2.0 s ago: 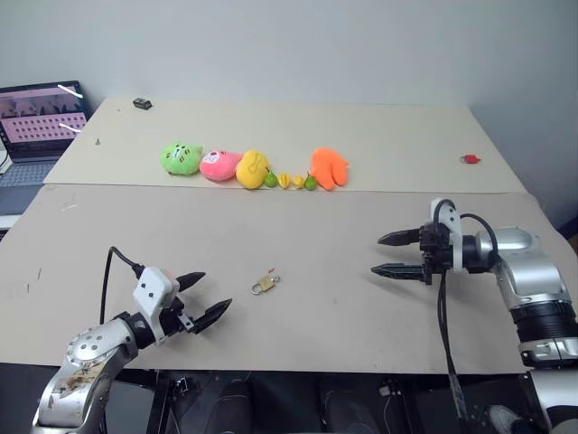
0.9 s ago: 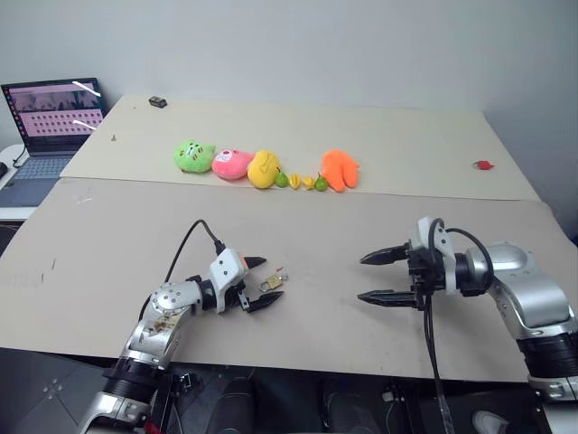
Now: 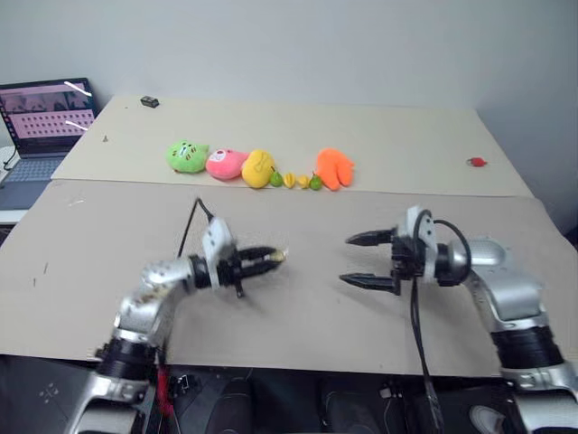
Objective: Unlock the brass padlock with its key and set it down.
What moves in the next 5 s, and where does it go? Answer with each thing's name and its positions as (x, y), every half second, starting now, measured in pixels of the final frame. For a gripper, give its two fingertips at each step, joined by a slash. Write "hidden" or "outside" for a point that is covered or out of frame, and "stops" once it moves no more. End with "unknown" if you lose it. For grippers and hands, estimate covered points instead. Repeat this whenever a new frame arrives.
brass padlock: (273, 258) (274, 251) (276, 245) (276, 243) (277, 243) (275, 256) (271, 259) (275, 253) (274, 253) (273, 256) (274, 262)
small silver key: (285, 252) (288, 247) (291, 242) (292, 240) (292, 241) (289, 254) (285, 255) (288, 250) (288, 251) (287, 255) (290, 261)
left gripper: (277, 250)/(281, 261) (279, 244)/(284, 255) (281, 239)/(287, 248) (282, 238)/(287, 246) (282, 239)/(287, 247) (279, 251)/(284, 259) (275, 253)/(280, 261) (279, 249)/(284, 257) (278, 248)/(283, 256) (277, 251)/(282, 259) (279, 257)/(284, 266)
right gripper: (345, 241)/(339, 277) (331, 228)/(323, 263) (317, 214)/(308, 249) (304, 216)/(298, 240) (288, 238)/(288, 262) (294, 221)/(294, 244) (293, 229)/(294, 252) (289, 233)/(291, 256) (289, 242)/(290, 254) (288, 252)/(288, 257) (289, 241)/(288, 253)

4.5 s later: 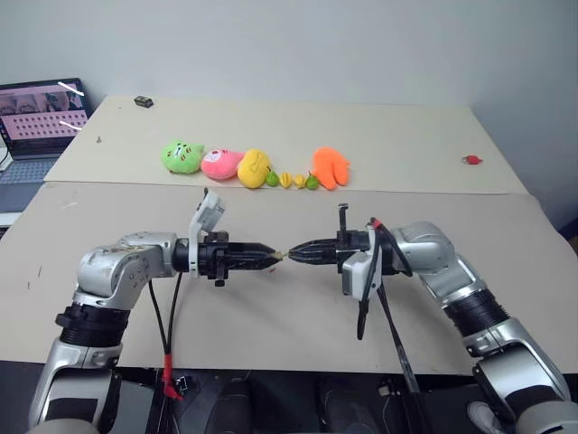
brass padlock: (273, 256) (274, 262) (276, 267) (276, 269) (277, 265) (277, 264) (278, 263) (279, 263) (284, 263) (292, 256) (294, 244)
small silver key: (287, 255) (290, 261) (292, 267) (293, 269) (294, 263) (294, 262) (295, 262) (295, 262) (294, 263) hidden hidden
left gripper: (277, 251)/(282, 259) (279, 257)/(284, 266) (281, 263)/(287, 273) (282, 264)/(287, 274) (283, 259)/(288, 269) (283, 259)/(288, 269) (283, 258)/(288, 268) (283, 257)/(288, 268) (277, 258)/(284, 279) (272, 253)/(278, 276) (276, 237)/(278, 245)
right gripper: (288, 252)/(288, 257) (289, 241)/(288, 253) (290, 229)/(289, 249) (297, 250)/(298, 272) (279, 250)/(281, 274) (276, 250)/(279, 273) (278, 254)/(281, 271) (279, 258)/(282, 269) (286, 257)/(288, 267) (296, 249)/(297, 259) (298, 238)/(299, 248)

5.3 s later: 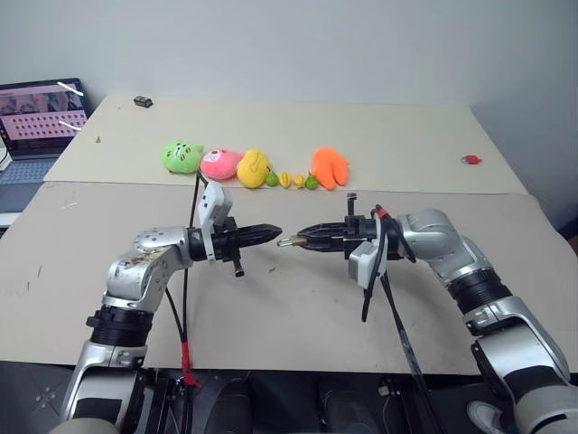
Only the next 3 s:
brass padlock: (292, 241) (291, 242) (288, 239) (295, 217) (284, 251) (277, 263) (272, 272)
left gripper: (282, 229)/(282, 231) (282, 234)/(282, 237) (284, 237)/(285, 241) (284, 239)/(285, 242) (217, 260)/(217, 263) (216, 255)/(216, 258) (220, 248)/(221, 251)
right gripper: (296, 234)/(297, 245) (295, 235)/(296, 246) (291, 229)/(292, 239) (298, 208)/(298, 218) (286, 243)/(288, 253) (308, 233)/(307, 253) (331, 220)/(327, 251)

